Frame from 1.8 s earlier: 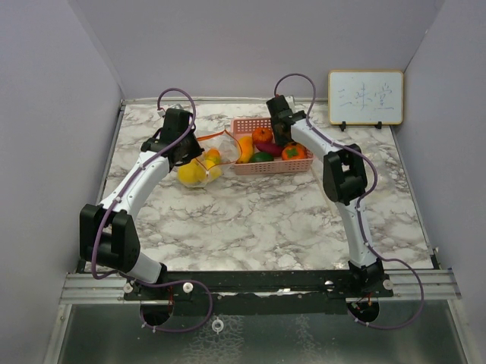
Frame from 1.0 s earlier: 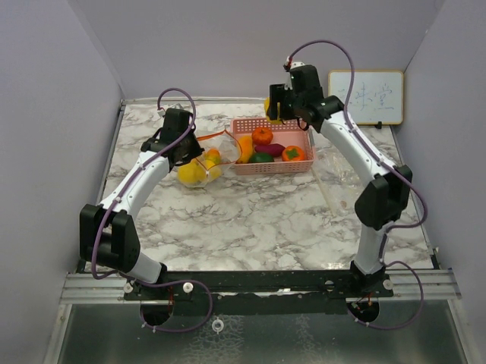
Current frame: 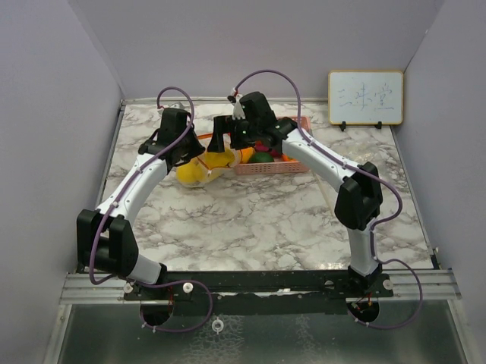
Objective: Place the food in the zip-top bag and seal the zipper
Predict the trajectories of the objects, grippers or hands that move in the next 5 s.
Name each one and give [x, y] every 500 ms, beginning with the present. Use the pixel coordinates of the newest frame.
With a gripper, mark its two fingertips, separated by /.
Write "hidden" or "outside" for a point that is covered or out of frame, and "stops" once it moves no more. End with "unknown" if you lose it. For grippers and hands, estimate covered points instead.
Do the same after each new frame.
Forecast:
yellow bell pepper: [219, 158] [226, 160] [224, 168] [222, 176] [221, 179] [216, 176] [215, 168] [217, 166] [218, 166] [226, 164] [228, 163]
robot's left gripper: [203, 149]/[203, 149] [217, 147]/[217, 146] [224, 146]/[224, 146] [223, 150]/[224, 150] [224, 150]/[224, 150] [172, 129]/[193, 124] [183, 136]/[199, 143] [187, 151]/[203, 159] [195, 146]/[197, 147] [199, 149]/[199, 149] [199, 151]/[200, 151]
robot's right gripper: [208, 150]/[229, 146] [221, 149]/[237, 132] [226, 170]/[230, 152] [225, 180]/[228, 165] [221, 173]/[221, 171] [220, 170]/[220, 169] [208, 153]/[209, 153] [207, 152]/[208, 152] [206, 155]/[207, 154] [207, 150]/[214, 139] [205, 150]/[205, 131]

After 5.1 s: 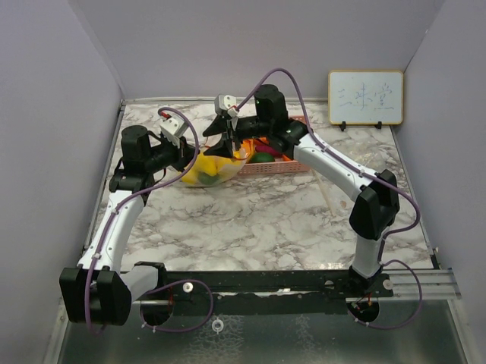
zip bag with orange zipper: [215, 164] [216, 164] [215, 164] [213, 163] [205, 161] [195, 159] [179, 160] [171, 167] stops
yellow bell pepper: [229, 163] [229, 162] [229, 162] [226, 163] [220, 157] [211, 159] [195, 165] [185, 174] stops
robot's left gripper: [199, 149]/[200, 150] [200, 150]/[200, 150] [200, 150]/[201, 151] [195, 147]/[195, 147] [169, 138]/[170, 138] [161, 140]/[161, 140] [139, 126]/[168, 121] [188, 116]/[210, 117] [210, 134]/[231, 136] stops
robot's right gripper: [204, 152]/[203, 135] [201, 152]/[200, 141] [200, 147]/[200, 146] [207, 144]/[208, 142] [232, 143]/[232, 141] [241, 145]/[250, 129] [253, 118]/[278, 107] [331, 143]/[357, 152] [322, 183]/[349, 187] [321, 185]/[346, 186] [334, 185]/[337, 185]

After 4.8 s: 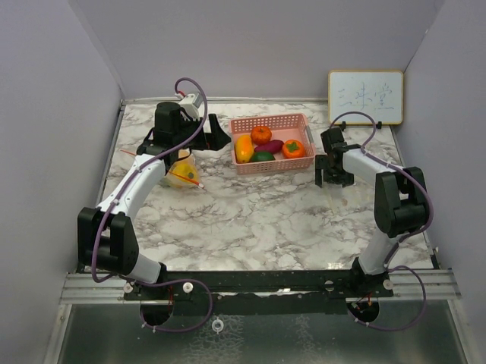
clear dotted zip bag: [348, 180] [350, 162] [341, 153] [321, 150] [302, 148] [294, 145] [266, 137] [222, 133] [207, 141] [207, 146] [208, 146]
robot's left gripper: [210, 137]/[231, 139] [212, 138]/[229, 139] [220, 133]/[234, 133] [264, 131]/[274, 130] [268, 133]/[278, 130] [269, 133]/[278, 130] [266, 131]/[267, 131] [202, 109]/[202, 109] [191, 143]/[191, 143] [200, 143]/[201, 143] [193, 144]/[194, 144]
robot's right gripper: [323, 185]/[344, 185] [337, 181]/[339, 181] [341, 134]/[342, 135] [301, 129]/[302, 129] [279, 133]/[280, 133] [275, 130]/[276, 130] [277, 121]/[278, 121] [255, 110]/[256, 110] [226, 123]/[238, 120] [224, 131]/[236, 126] [242, 127]/[257, 123]

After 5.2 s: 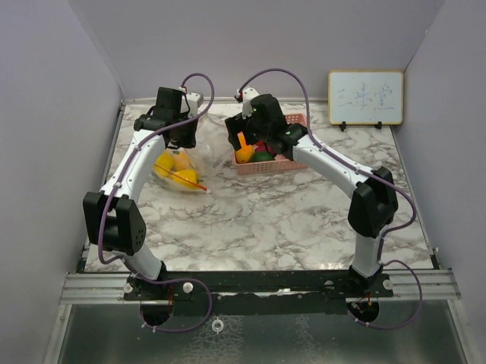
small orange pumpkin: hidden [260, 135] [261, 135] [262, 135] [264, 134] [244, 111] [213, 143] [225, 142] [219, 146] [205, 149] [204, 149]
robot's left gripper: [195, 143]/[195, 143] [198, 145]/[198, 145] [198, 142]/[199, 142] [200, 144]/[201, 144] [200, 144]/[201, 144] [201, 144]/[201, 144] [207, 143]/[208, 143] [210, 142]/[211, 142] [211, 146]/[212, 146] [207, 148]/[207, 148] [206, 148]/[207, 148]
robot's right gripper: [228, 140]/[249, 128] [242, 109]/[267, 101] [253, 125]/[277, 121] [253, 132]/[276, 128] [256, 137]/[273, 135] [237, 113]/[249, 108] [207, 146]/[212, 142] [216, 143]/[230, 141] [220, 134]/[241, 129] [242, 125]/[265, 125] [238, 151]/[256, 150]

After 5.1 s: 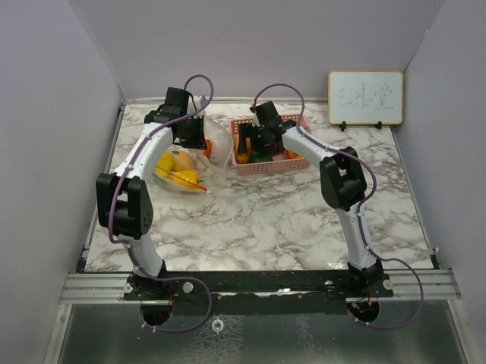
yellow-orange mango: [243, 149] [242, 137] [246, 118] [224, 120] [220, 139] [219, 139] [213, 152] stops
dark green avocado: [260, 158] [259, 158] [258, 158] [258, 158] [258, 158] [258, 158] [258, 158] [258, 158] [258, 157] [246, 150] [228, 139]
robot's right gripper: [238, 153]/[256, 151] [242, 153]/[253, 151] [249, 133]/[260, 131] [221, 143]/[229, 137] [225, 158]/[234, 155] [224, 149]/[238, 145] [235, 139]/[259, 134] [253, 149]/[276, 146] [248, 161]/[268, 158] [251, 151]/[267, 149] [225, 124]/[237, 118]

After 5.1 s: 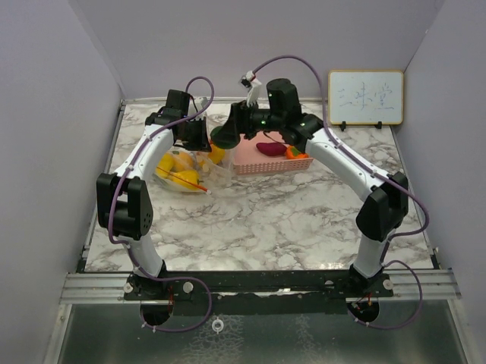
dark green avocado: [225, 137] [221, 163] [221, 168] stops
purple sweet potato: [271, 149] [271, 149] [271, 149] [271, 149] [268, 143] [250, 130] [225, 133] [222, 155] stops
robot's right gripper: [217, 135]/[228, 130] [216, 142]/[235, 137] [249, 112]/[273, 110] [261, 151]/[281, 141] [265, 154]/[274, 149] [251, 123]/[260, 120] [216, 137]/[229, 138] [231, 129]/[255, 130] [275, 147]/[300, 145] [287, 156]/[307, 153] [279, 142]/[287, 141]

